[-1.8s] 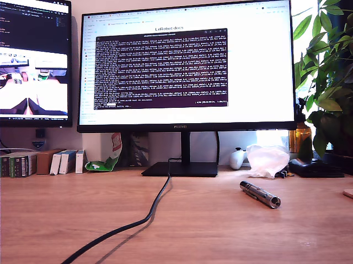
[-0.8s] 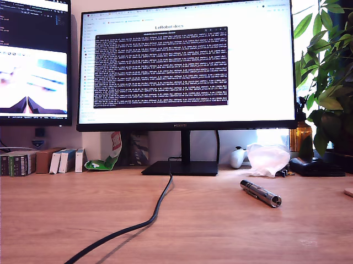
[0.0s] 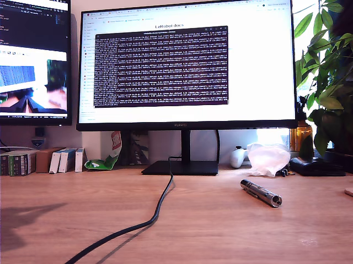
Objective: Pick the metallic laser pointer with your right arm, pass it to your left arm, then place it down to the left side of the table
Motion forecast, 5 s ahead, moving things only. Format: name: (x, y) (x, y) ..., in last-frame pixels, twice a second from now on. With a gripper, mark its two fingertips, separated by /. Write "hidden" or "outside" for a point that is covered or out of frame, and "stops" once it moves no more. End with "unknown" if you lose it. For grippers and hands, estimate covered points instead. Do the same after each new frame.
metallic laser pointer: (261, 194) (261, 194) (261, 194) (261, 194) (261, 194) (253, 185) (215, 141) (177, 96) (152, 69) (144, 67) (122, 57)
left gripper: outside outside (67, 52)/(63, 57) (68, 50)/(64, 55) (70, 49)/(66, 54) (71, 51)/(67, 56) (81, 59)/(77, 68) (90, 68)/(86, 80) (107, 60)/(101, 78) (127, 33)/(120, 62) (119, 39)/(116, 74)
right gripper: outside outside (259, 169)/(281, 172) (258, 178)/(281, 180) (258, 186)/(280, 187) (248, 191)/(269, 189) (211, 145)/(228, 146) (175, 100)/(188, 102) (151, 72)/(162, 76) (142, 69)/(153, 73) (120, 57)/(132, 64)

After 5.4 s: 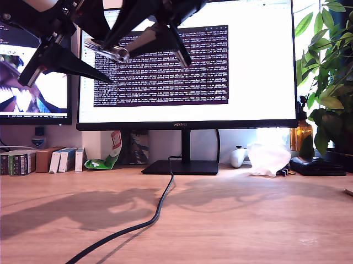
metallic laser pointer: (106, 50) (110, 58) (108, 62) (83, 79) (50, 95) (33, 132) (24, 179) (24, 189) (28, 202) stops
left gripper: (114, 42)/(113, 83) (110, 51)/(113, 78) (105, 58)/(109, 82) (79, 85)/(84, 102) (48, 107)/(53, 121) (31, 149)/(30, 159) (21, 201)/(13, 206) (28, 191)/(18, 197) (58, 145)/(43, 154) outside outside
right gripper: (104, 49)/(116, 57) (109, 54)/(123, 66) (116, 48)/(137, 72) outside outside outside outside outside outside outside outside

